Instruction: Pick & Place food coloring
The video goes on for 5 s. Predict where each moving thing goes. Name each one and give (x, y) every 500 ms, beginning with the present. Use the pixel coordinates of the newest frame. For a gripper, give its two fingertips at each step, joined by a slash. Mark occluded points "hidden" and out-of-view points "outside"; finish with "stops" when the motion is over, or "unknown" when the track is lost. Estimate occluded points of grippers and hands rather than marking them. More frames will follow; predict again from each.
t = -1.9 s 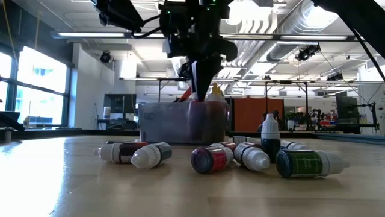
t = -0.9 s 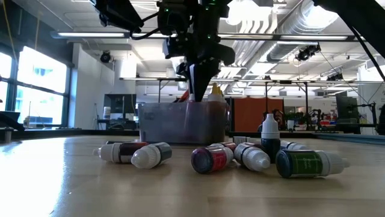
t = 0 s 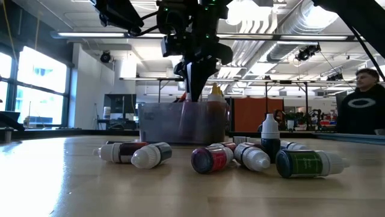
robot's left gripper: (142, 32)/(144, 27) (142, 32)/(144, 27) (142, 31)/(145, 25) (155, 12)/(159, 2) outside outside outside stops
robot's right gripper: (194, 101)/(189, 102) (195, 101)/(190, 102) (191, 82)/(186, 84) (215, 49)/(210, 54) (290, 24)/(281, 33) outside outside outside outside outside outside

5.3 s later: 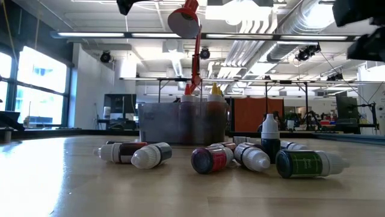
squeeze bottle with pink cap: hidden (265, 30) (245, 59) (225, 88) (205, 116) stops
robot's left gripper: outside outside outside (157, 5)/outside (155, 10)/outside (155, 10)/outside (153, 14)/(153, 1) (145, 53)/(145, 47) (169, 92)/(169, 92) (175, 113)/(175, 113) (183, 112)/(183, 112)
robot's right gripper: outside (280, 2)/(272, 13) (214, 39)/(213, 43) (205, 83)/(203, 85) (208, 101)/(206, 101) (206, 101)/(204, 102) (206, 77)/(203, 78) (235, 10)/(227, 21) outside outside outside

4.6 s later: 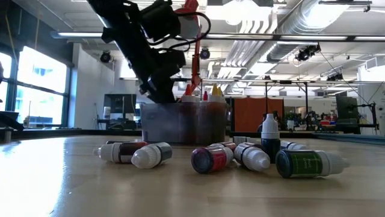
squeeze bottle with red cap: (189, 116) (193, 115) (191, 115) (192, 115) (193, 115) (195, 115) stops
robot's left gripper: (176, 114)/(176, 114) (185, 110)/(185, 110) (181, 113)/(181, 113) (183, 126)/(183, 126) (182, 125)/(182, 125) (190, 119)/(190, 119) (191, 118)/(191, 118) (185, 117)/(185, 117) (171, 41)/(171, 41) (147, 37)/(142, 28) (126, 106)/(118, 99)
robot's right gripper: outside outside outside outside outside outside outside outside (264, 30)/(257, 35) (271, 92)/(265, 95) (276, 101)/(270, 103)

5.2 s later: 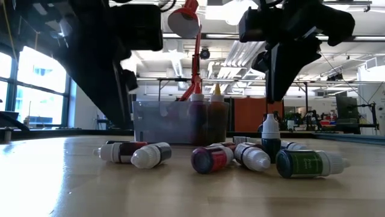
dark dropper bottle: (125, 146) (134, 146) (140, 146) (154, 96) (160, 96) (158, 131) hidden hidden hidden hidden hidden
dark red dropper bottle: (122, 153) (122, 154) (128, 152) (124, 153) (125, 152) (123, 153) (124, 153) (124, 153) (124, 153) (126, 147) (138, 117)
robot's left gripper: (126, 127)/(118, 121) (123, 151)/(115, 152) (136, 153)/(134, 153) (150, 88)/(150, 88) (151, 99)/(152, 100) (157, 109)/(157, 112) (129, 67)/(126, 61) (146, 92)/(138, 89) (136, 134)/(127, 135) (120, 147)/(105, 148) (118, 162)/(107, 165)
robot's right gripper: (274, 100)/(268, 102) (271, 99)/(265, 101) (271, 99)/(265, 101) (271, 99)/(265, 101) (272, 99)/(266, 101) (271, 99)/(265, 101) (272, 99)/(266, 101) (246, 92)/(241, 92) (252, 96)/(249, 97) stops

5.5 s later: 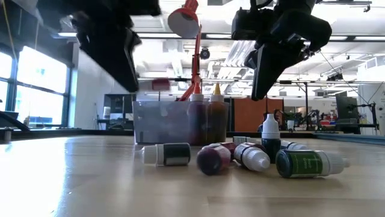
dark red dropper bottle: (150, 85) (155, 94) (164, 109) hidden hidden hidden hidden hidden hidden hidden hidden
black dropper bottle: (247, 142) (247, 142) (247, 142) (247, 142) (247, 142) (246, 141) (236, 102) (190, 36) (176, 65) hidden hidden
robot's left gripper: (138, 91)/(137, 92) (146, 92)/(146, 92) (161, 103)/(161, 103) (163, 86)/(163, 85) (174, 55)/(175, 53) (173, 53)/(174, 51) (160, 51)/(161, 49) (154, 15)/(155, 12) (120, 18)/(119, 17) (103, 33)/(103, 32) (128, 47)/(128, 39)
robot's right gripper: (257, 98)/(253, 99) (257, 98)/(253, 99) (254, 98)/(250, 99) (257, 126)/(250, 123) (253, 147)/(250, 143) (251, 146)/(250, 146) (247, 101)/(245, 103) (190, 37)/(191, 38) (174, 83)/(174, 83) (172, 84)/(173, 85) (204, 10)/(203, 15)

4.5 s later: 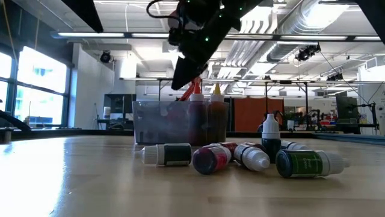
dark green dropper bottle: (164, 154) (164, 154) (164, 154) (165, 155) (166, 155) (168, 155) (159, 100) (156, 79) (156, 105) hidden hidden
robot's left gripper: (103, 32)/(103, 32) (129, 47)/(129, 40) (144, 105)/(138, 98) (154, 124)/(149, 120) (148, 160)/(143, 161) (153, 159)/(150, 161) (152, 109)/(151, 109) (142, 75)/(143, 75) (155, 106)/(155, 106) (158, 109)/(158, 111) (172, 73)/(174, 72)
robot's right gripper: (171, 86)/(173, 87) (201, 14)/(200, 19) (228, 19)/(224, 24) (223, 24)/(219, 29) (222, 22)/(219, 29) (221, 21)/(218, 27) (225, 25)/(221, 31) (231, 31)/(226, 36) (249, 52)/(241, 59) (310, 91)/(286, 92) (323, 138)/(281, 131)

